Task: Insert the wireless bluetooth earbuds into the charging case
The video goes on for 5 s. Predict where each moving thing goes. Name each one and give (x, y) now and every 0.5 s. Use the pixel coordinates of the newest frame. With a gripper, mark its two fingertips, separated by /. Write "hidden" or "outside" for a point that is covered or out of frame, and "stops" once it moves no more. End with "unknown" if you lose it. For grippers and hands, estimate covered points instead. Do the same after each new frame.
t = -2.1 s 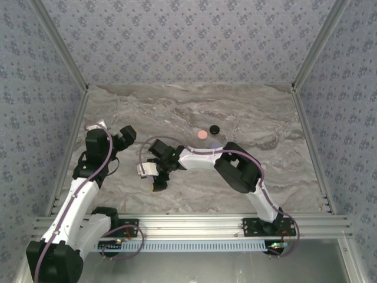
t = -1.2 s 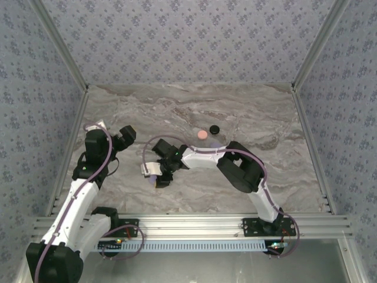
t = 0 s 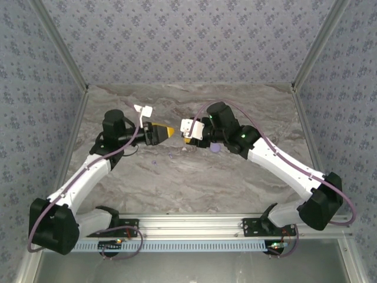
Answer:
purple charging case: (187, 133) (186, 133) (186, 133) (186, 131) (184, 125) (184, 126) (184, 126) (183, 125) (179, 124) (173, 123) (159, 124)
robot's left gripper: (167, 128)/(173, 130) (179, 130)/(183, 133) (183, 131)/(185, 133) (184, 132)/(185, 132) (183, 128)/(184, 130) (183, 128)/(184, 130) (183, 128)/(185, 130) (183, 127)/(184, 130) (182, 128)/(184, 130) (172, 126)/(174, 128) (155, 128)/(158, 129)
robot's right gripper: (186, 137)/(187, 126) (186, 137)/(187, 126) (184, 135)/(186, 124) (184, 136)/(186, 122) (194, 130)/(206, 106) (192, 127)/(205, 108) (188, 124)/(201, 105) (186, 118)/(200, 100) (186, 114)/(199, 97) (199, 103)/(216, 92) (192, 122)/(204, 119)

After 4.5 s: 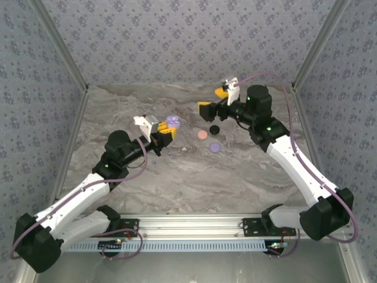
purple charging case: (173, 123) (159, 124) (148, 125) (148, 126) (147, 126) (147, 126) (151, 127) (164, 128) (179, 126) stops
robot's left gripper: (172, 126)/(175, 128) (155, 128)/(158, 129) (148, 130)/(151, 131) (147, 130)/(151, 132) (147, 130)/(151, 132) (147, 130)/(151, 132) (148, 130)/(151, 132) (164, 132)/(167, 134) (180, 129)/(182, 131) stops
robot's right gripper: (199, 103)/(215, 92) (192, 121)/(204, 118) (174, 149)/(182, 146) (168, 155)/(174, 151) (169, 154)/(174, 151) (170, 153)/(174, 151) (175, 155)/(178, 153) (189, 119)/(192, 118) (183, 118)/(186, 117) stops

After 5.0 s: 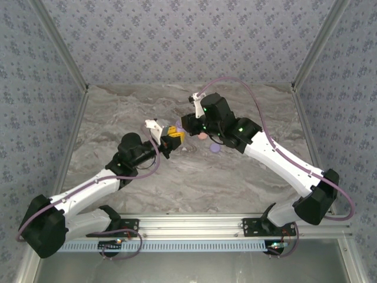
purple charging case: (180, 126) (180, 127) (178, 125) (164, 122) (145, 120) (141, 121) (143, 121) (143, 121) (143, 121) (150, 122) (176, 126)
purple earbud: hidden hidden hidden (165, 121) (147, 119) (143, 119) (144, 120) (144, 120) (145, 120) (152, 121) (177, 125)
robot's left gripper: (181, 130)/(183, 132) (181, 130)/(183, 132) (180, 129)/(183, 132) (159, 124)/(162, 126) (144, 126)/(148, 128) (143, 125)/(147, 127) (144, 125)/(147, 127) (144, 125)/(147, 127) (144, 125)/(147, 127) (149, 125)/(152, 127) (175, 130)/(178, 132)
robot's right gripper: (183, 120)/(186, 119) (182, 122)/(187, 121) (181, 118)/(190, 115) (189, 127)/(198, 125) (163, 156)/(170, 153) (152, 162)/(159, 157) (151, 162)/(157, 158) (152, 163)/(157, 160) (155, 162)/(157, 160) (175, 144)/(178, 142) (201, 124)/(204, 121)

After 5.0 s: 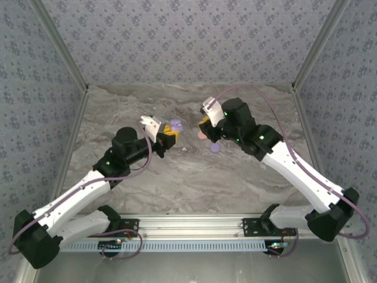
purple charging case: (176, 126) (187, 132) (188, 133) (188, 133) (190, 131) (188, 126) (188, 124) (189, 126) (191, 126) (194, 141) (199, 148)
purple earbud: (177, 125) (188, 132) hidden hidden (191, 130) (188, 127) (187, 125) hidden hidden hidden hidden
robot's left gripper: (175, 130)/(177, 132) (187, 136)/(189, 138) (188, 137)/(189, 140) (188, 136)/(190, 139) (188, 135)/(190, 138) (188, 130)/(189, 133) (187, 128)/(189, 131) (188, 128)/(189, 131) (189, 128)/(191, 130) (193, 146)/(195, 146) (198, 150)/(200, 150)
robot's right gripper: (201, 124)/(204, 121) (194, 124)/(197, 120) (188, 127)/(190, 123) (187, 129)/(188, 125) (185, 132)/(191, 120) (192, 125)/(205, 106) (185, 130)/(193, 117) (185, 134)/(190, 119) (195, 126)/(210, 112) (209, 132)/(230, 124) (212, 134)/(233, 127)

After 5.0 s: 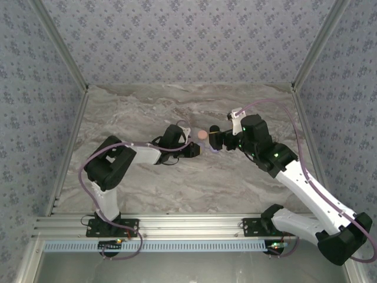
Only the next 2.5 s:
robot's left gripper: (198, 150)/(200, 150) (200, 155)/(204, 155) (190, 148)/(202, 149) (140, 124)/(161, 124) (107, 133)/(129, 131) (104, 140)/(126, 139)
robot's right gripper: (212, 134)/(233, 128) (215, 134)/(236, 128) (226, 130)/(249, 126) (264, 131)/(288, 137) (262, 143)/(283, 148) (254, 138)/(274, 141)

